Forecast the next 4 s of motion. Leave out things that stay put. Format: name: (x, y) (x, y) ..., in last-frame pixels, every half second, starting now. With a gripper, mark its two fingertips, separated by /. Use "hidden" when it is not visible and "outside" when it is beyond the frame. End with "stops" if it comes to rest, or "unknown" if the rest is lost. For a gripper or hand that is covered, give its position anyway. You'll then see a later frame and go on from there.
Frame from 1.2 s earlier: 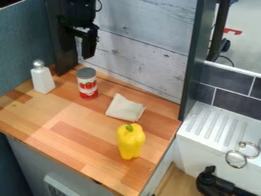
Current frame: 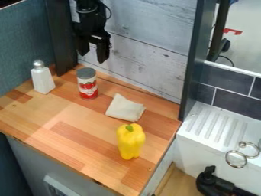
tomato can: (87, 83) (87, 83) (82, 86) (70, 93) (59, 100) (48, 106) (42, 108) stops
black robot gripper: (82, 55)/(101, 63) (93, 62)/(111, 69) (95, 74)/(114, 79) (85, 92)/(104, 97) (75, 98)/(95, 102) (64, 103)/(86, 106) (55, 103)/(79, 105) (60, 90)/(83, 93) (84, 67)/(106, 72)

